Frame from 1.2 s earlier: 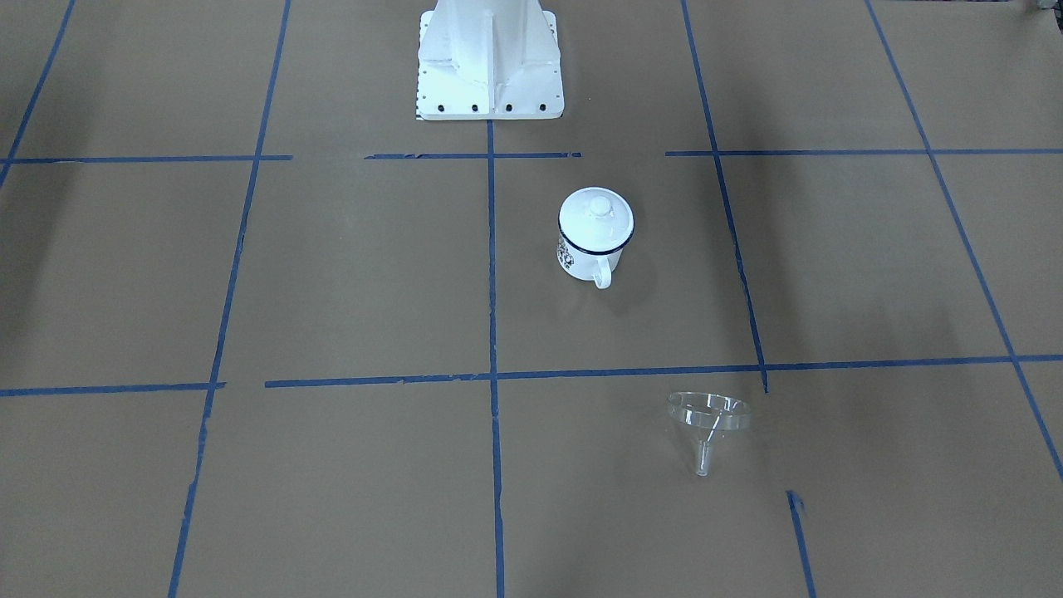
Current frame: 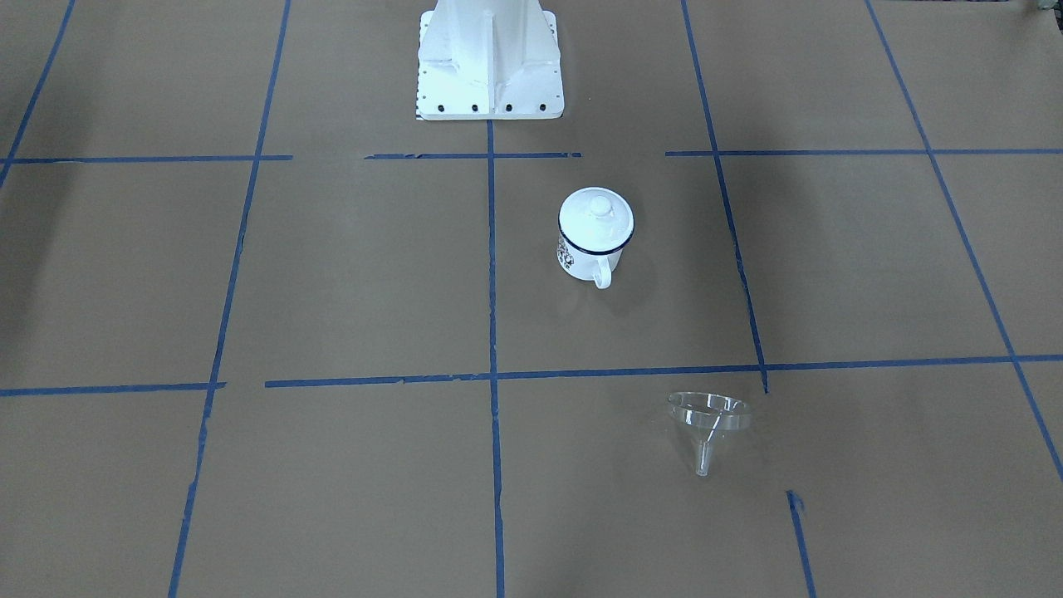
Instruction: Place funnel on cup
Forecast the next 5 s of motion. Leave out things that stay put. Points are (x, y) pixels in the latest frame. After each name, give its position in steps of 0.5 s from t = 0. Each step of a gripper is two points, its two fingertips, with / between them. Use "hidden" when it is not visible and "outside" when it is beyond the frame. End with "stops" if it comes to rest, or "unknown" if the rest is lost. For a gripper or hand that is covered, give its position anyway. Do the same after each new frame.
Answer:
robot's left gripper: outside outside outside/(1034, 247) (888, 283)/(827, 284) (725, 241)/(666, 250) (659, 208)/(602, 223) (641, 202)/(584, 217) (629, 201)/(578, 214) (621, 203)/(577, 215) stops

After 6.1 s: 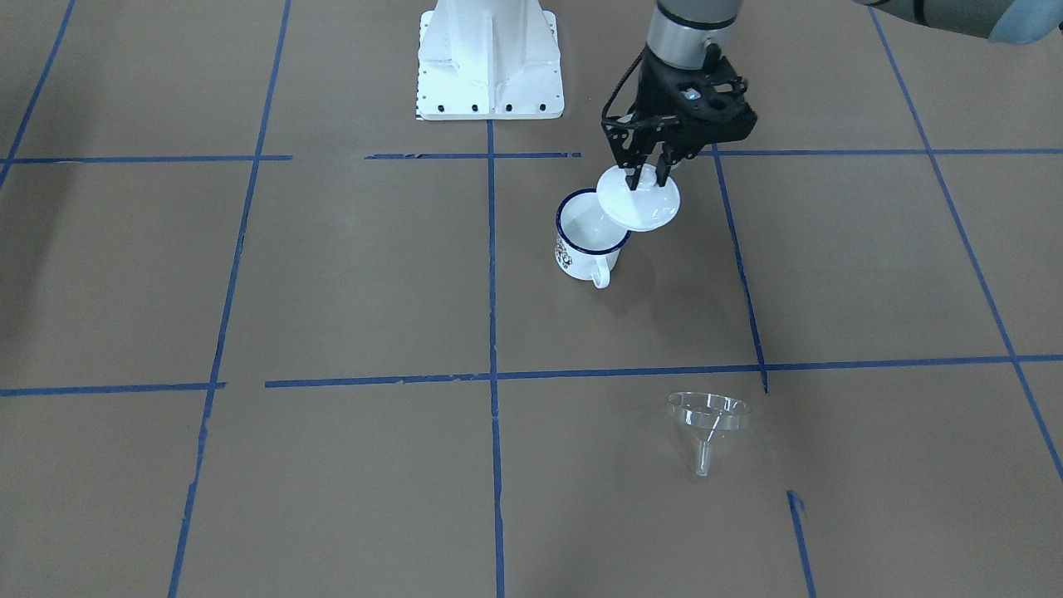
white round lid: (638, 196) (657, 207) (677, 218) (697, 229) (693, 231) (688, 233) (684, 234) stops
robot's left gripper: (655, 184)/(631, 188) (731, 169)/(707, 170) (724, 213)/(703, 213) (713, 224)/(693, 225) (707, 225)/(687, 226) (699, 228)/(680, 229) (700, 229)/(681, 230) (717, 225)/(672, 228) (755, 238)/(706, 247) (734, 268)/(714, 294) (718, 345)/(727, 377)

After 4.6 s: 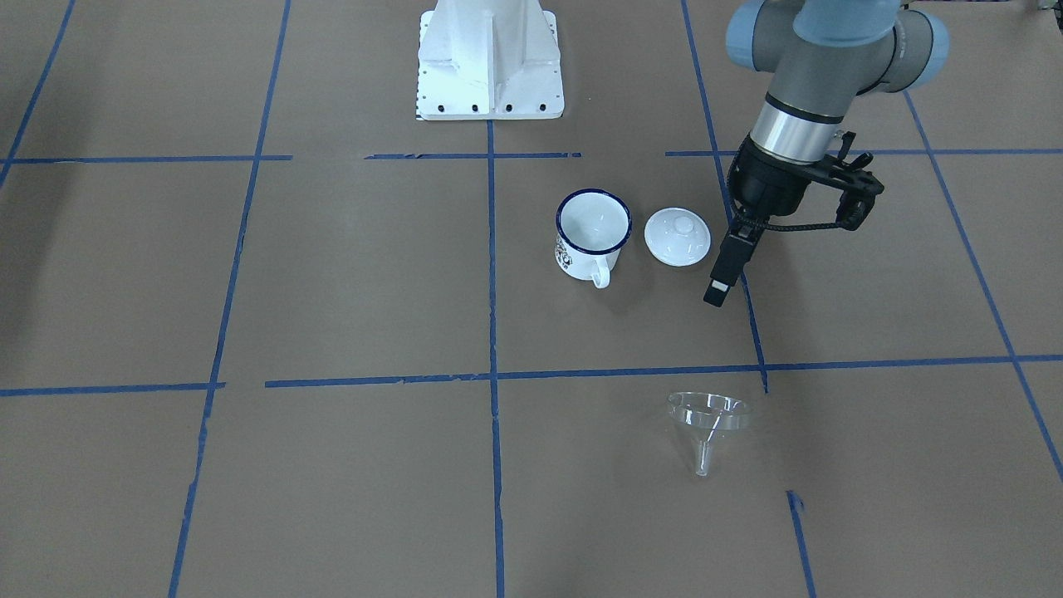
clear funnel: (708, 422) (708, 422) (708, 422) (711, 425) (715, 429) (716, 413) (709, 349) (695, 290) (678, 233) (655, 197) (623, 190)
robot's left gripper: (728, 277)/(713, 304) (720, 357)/(732, 389) (737, 414)/(755, 447) (737, 420)/(753, 452) (735, 431)/(741, 445) (732, 432)/(733, 433) (726, 386)/(726, 387) (699, 254)/(698, 256) (651, 188)/(649, 190) (619, 215)/(617, 217) (584, 209)/(582, 211)

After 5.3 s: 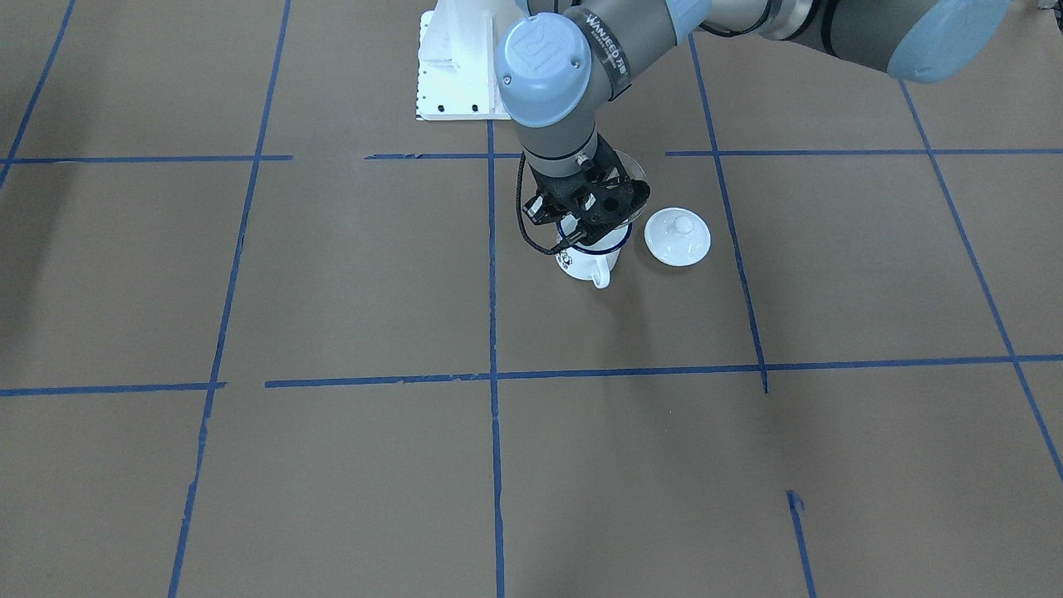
clear funnel: (606, 186) (602, 195) (598, 205) (595, 211) stops
robot's left gripper: (573, 216)/(572, 218) (570, 227)/(568, 228) (570, 239)/(568, 241) (573, 240)/(570, 242) (614, 207)/(565, 238) (758, 196)/(690, 211) outside/(986, 198) outside outside outside outside

